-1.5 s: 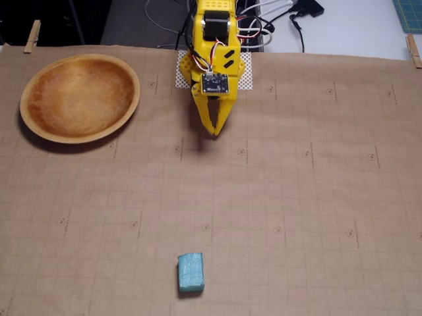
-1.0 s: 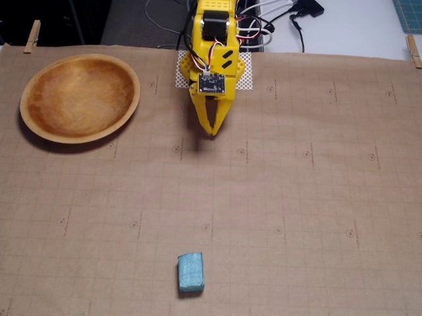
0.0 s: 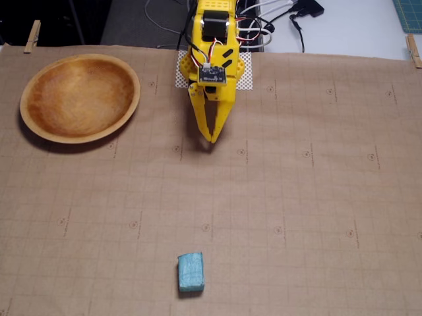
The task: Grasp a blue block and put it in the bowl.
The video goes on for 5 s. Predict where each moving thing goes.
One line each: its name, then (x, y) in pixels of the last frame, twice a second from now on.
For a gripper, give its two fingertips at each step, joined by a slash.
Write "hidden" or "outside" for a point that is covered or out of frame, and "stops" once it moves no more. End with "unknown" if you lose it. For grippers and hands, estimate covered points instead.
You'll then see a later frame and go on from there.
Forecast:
gripper: (211, 142)/(211, 142) (213, 133)/(213, 133) (214, 122)/(214, 122) (212, 151)/(212, 151) (205, 178)/(161, 173) (203, 203)/(147, 197) (213, 219)/(161, 217) (211, 227)/(159, 225) (210, 252)/(156, 250) (215, 273)/(160, 271) (213, 282)/(159, 280)

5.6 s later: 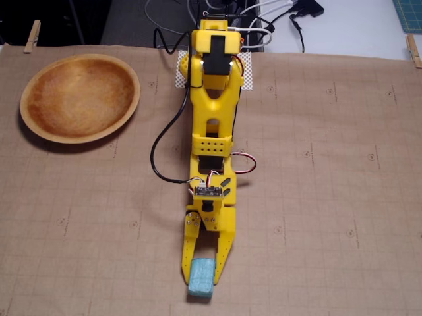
blue block: (202, 277) (196, 255) (190, 233) (180, 205) (155, 151) (130, 97) (112, 79) (109, 74) (106, 75) (103, 82) (106, 92)
gripper: (212, 286)/(192, 286) (213, 282)/(197, 281) (214, 263)/(197, 263) (192, 220)/(174, 218) (166, 161)/(148, 157) (141, 107)/(125, 100) (120, 94)/(109, 86) (121, 89)/(112, 80) (114, 83)/(107, 73) (110, 94)/(104, 84) (117, 107)/(112, 97)

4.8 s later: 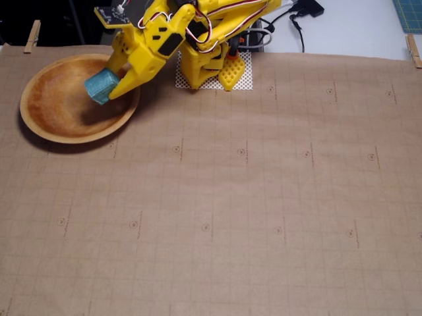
blue block: (102, 86) (113, 100) (98, 99) (80, 113) (67, 111) (66, 108) (72, 108) (78, 108) stops
gripper: (109, 100)/(103, 90) (122, 110)/(116, 101) (106, 110)/(100, 101) (89, 124)/(83, 115) (72, 121)/(68, 111) (76, 122)/(66, 103) (76, 121)/(63, 100) (94, 92)/(71, 70) (166, 67)/(129, 55) (208, 98)/(190, 96) (208, 110)/(208, 110)

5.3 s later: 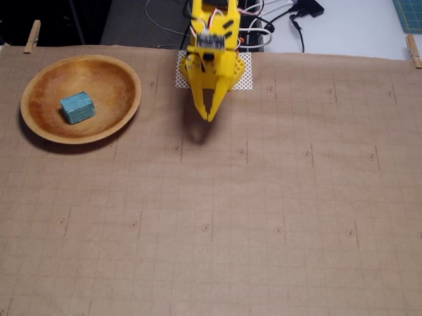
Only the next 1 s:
gripper: (208, 121)/(207, 121) (210, 132)/(209, 132) (212, 135)/(211, 135)

